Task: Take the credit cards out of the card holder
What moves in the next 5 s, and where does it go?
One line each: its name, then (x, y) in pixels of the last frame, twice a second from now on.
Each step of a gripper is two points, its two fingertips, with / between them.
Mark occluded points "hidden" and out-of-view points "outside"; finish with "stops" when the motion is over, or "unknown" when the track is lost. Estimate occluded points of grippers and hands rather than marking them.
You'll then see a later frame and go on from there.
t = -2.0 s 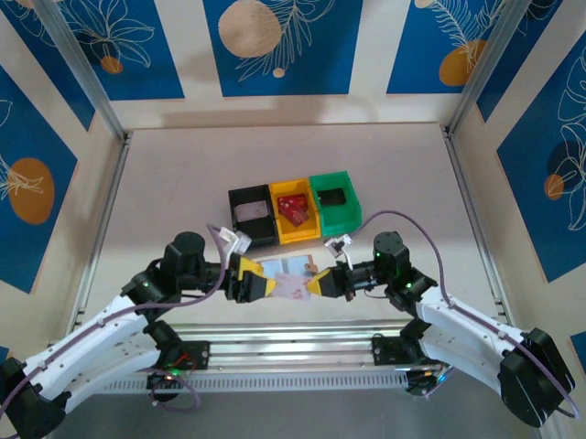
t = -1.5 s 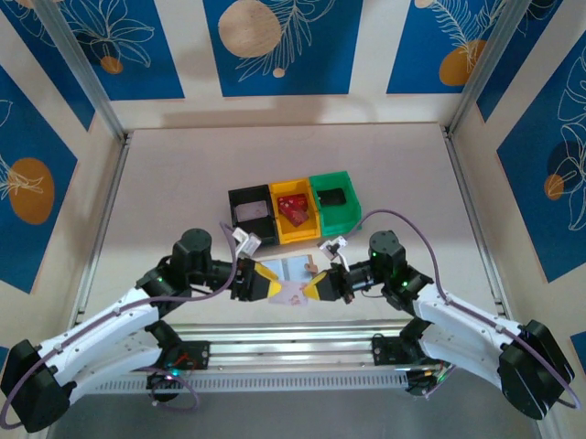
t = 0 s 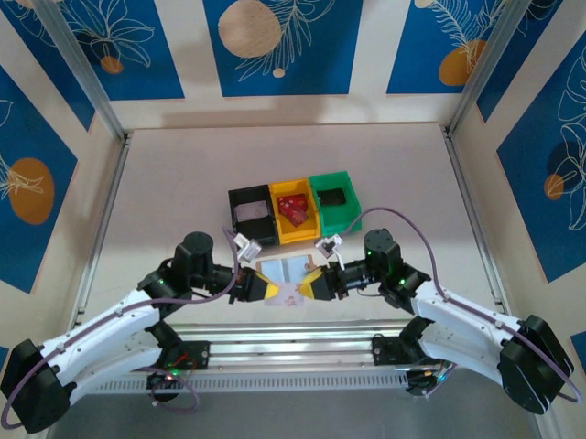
pale pink credit card: (284, 294) (280, 288) (270, 277) (258, 257) (245, 233) (246, 218) (248, 209) (250, 207) stops
robot's left gripper: (277, 289)/(277, 289) (273, 285)/(274, 285) (264, 275)/(264, 275) (251, 254)/(251, 254) (241, 230)/(241, 230) (241, 213)/(241, 213) (245, 206)/(245, 206) (252, 200)/(252, 200) (256, 201)/(256, 201) stops
robot's right gripper: (300, 290)/(300, 286) (306, 275)/(310, 267) (312, 261)/(329, 259) (333, 229)/(363, 229) (352, 233)/(386, 231) (362, 240)/(398, 238) (366, 247)/(402, 244) stops

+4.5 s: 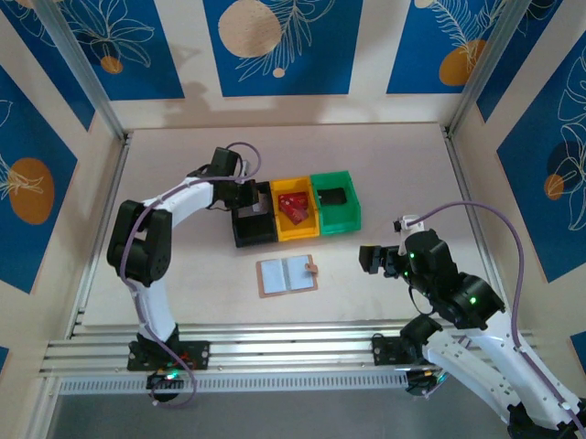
robot's left gripper: (256, 200)/(257, 200) (252, 200)/(259, 199) (245, 194)/(254, 192) (234, 168)/(245, 165) (212, 167)/(240, 163) (184, 192)/(217, 188) (171, 221)/(205, 217) (168, 224)/(202, 220) (166, 226)/(200, 222) (164, 224)/(198, 220) (157, 219)/(190, 214)
robot's right gripper: (366, 247)/(401, 243) (366, 247)/(401, 243) (366, 247)/(401, 243) (365, 247)/(400, 243) (365, 248)/(400, 244) (363, 247)/(397, 242) (358, 232)/(393, 225) (381, 212)/(415, 217) (384, 207)/(415, 211) (373, 203)/(402, 204) (370, 202)/(400, 202)

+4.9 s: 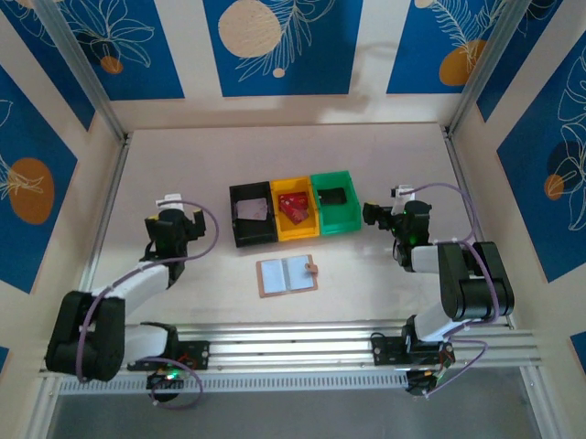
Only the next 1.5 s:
robot's left gripper: (159, 217)/(192, 212) (166, 214)/(198, 212) (170, 209)/(202, 209) (172, 207)/(204, 208)

